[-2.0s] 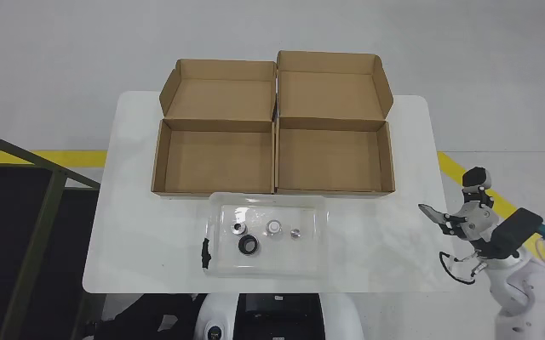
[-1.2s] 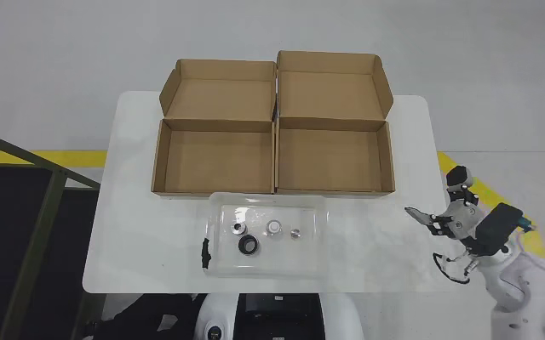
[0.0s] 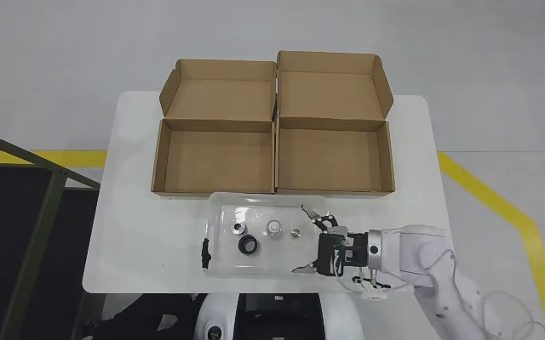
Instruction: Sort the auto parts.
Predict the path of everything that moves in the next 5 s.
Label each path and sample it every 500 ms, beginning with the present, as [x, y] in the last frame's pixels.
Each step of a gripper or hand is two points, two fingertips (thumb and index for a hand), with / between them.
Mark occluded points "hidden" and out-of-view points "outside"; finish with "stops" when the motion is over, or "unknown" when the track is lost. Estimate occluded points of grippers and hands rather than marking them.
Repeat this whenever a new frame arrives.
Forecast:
white dropper bottle: [273, 228] [273, 228] [273, 228] [274, 228] [275, 231] [283, 225] [310, 190] [346, 165] [373, 159] [351, 162] [325, 162]
robot's right gripper: [294, 273]/[300, 208] [275, 265]/[280, 203] [274, 258]/[278, 201] [268, 243]/[270, 212] [269, 242]/[269, 224] [276, 235]/[277, 213] [296, 202]/[301, 173] [337, 179]/[346, 144] [366, 178]/[378, 138] [344, 178]/[354, 142] [302, 175]/[309, 148]

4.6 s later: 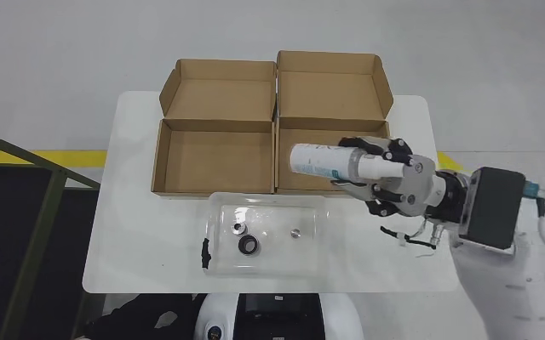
white dropper bottle: [344, 162] [320, 162] [297, 162] [295, 157] stops
robot's right gripper: [334, 179]/[344, 144] [297, 172]/[304, 147] [284, 171]/[290, 151] [288, 161]/[295, 146] [287, 156]/[294, 143] [283, 171]/[301, 135] [290, 180]/[313, 127] [289, 227]/[303, 165] [294, 257]/[299, 198] [294, 262]/[297, 205] [294, 251]/[296, 211]

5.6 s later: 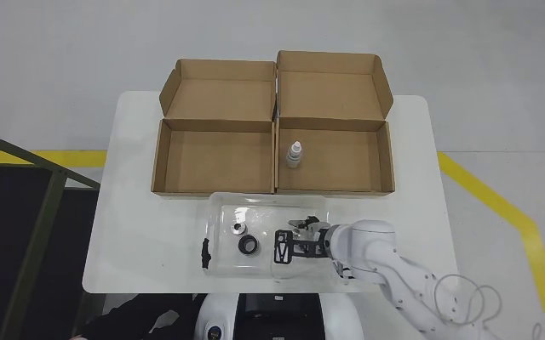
small yellowish vial with silver cap: [295, 233] [292, 232] [281, 222] [269, 203] [267, 189] [272, 173] [301, 154] [294, 144] [280, 158] [290, 168] [306, 168]
robot's right gripper: [294, 245]/[295, 220] [290, 236]/[290, 228] [278, 230]/[279, 220] [263, 205]/[266, 193] [262, 190]/[267, 174] [274, 178]/[278, 159] [309, 160]/[314, 139] [294, 150]/[298, 131] [282, 162]/[284, 149] [290, 175]/[293, 164] [303, 170]/[306, 161]

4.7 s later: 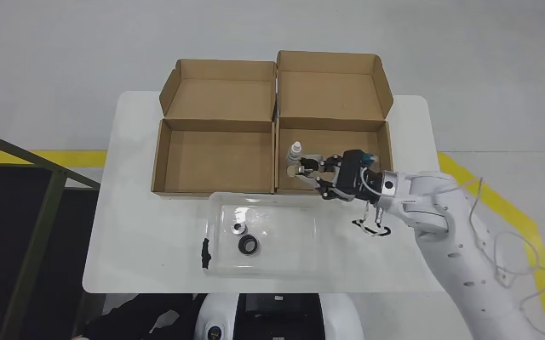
small yellowish vial with silver cap: [295, 171] [313, 166] [317, 163] stops
robot's right gripper: [295, 173]/[299, 163] [306, 168]/[309, 160] [310, 165]/[313, 157] [311, 161]/[315, 155] [305, 169]/[315, 149] [306, 179]/[328, 135] [295, 226]/[312, 168] [275, 259]/[280, 198] [264, 268]/[264, 210] [258, 265]/[256, 214] [250, 268]/[248, 226]

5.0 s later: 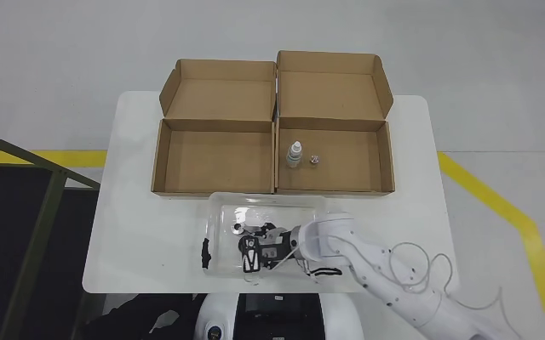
black cylindrical sleeve: [248, 245] [246, 244] [249, 235] [252, 227] [254, 218] [272, 190] [292, 171] [284, 172] [271, 179] [259, 187] [244, 180]
robot's right gripper: [250, 268]/[248, 226] [243, 259]/[242, 232] [247, 255]/[245, 229] [246, 248]/[246, 218] [248, 235]/[250, 199] [264, 210]/[269, 168] [283, 192]/[291, 146] [289, 184]/[299, 137] [261, 197]/[267, 159] [250, 203]/[255, 171] [237, 195]/[243, 166]

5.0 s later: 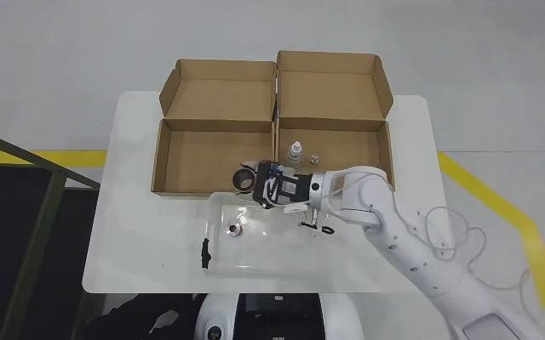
black cylindrical sleeve: [244, 180] [225, 174] [221, 172] hidden hidden hidden hidden hidden [232, 170] stops
human hand: outside outside [78, 323]/[42, 333] [87, 321]/[53, 330] [94, 321]/[61, 330] [89, 328]/[58, 336] outside outside outside outside outside
robot's right gripper: [237, 195]/[243, 166] [220, 188]/[226, 161] [211, 180]/[218, 156] [213, 176]/[220, 154] [217, 178]/[223, 156] [219, 181]/[231, 146] [212, 192]/[221, 146] [228, 236]/[233, 180] [239, 253]/[242, 198] [237, 250]/[240, 204] [233, 246]/[235, 213]

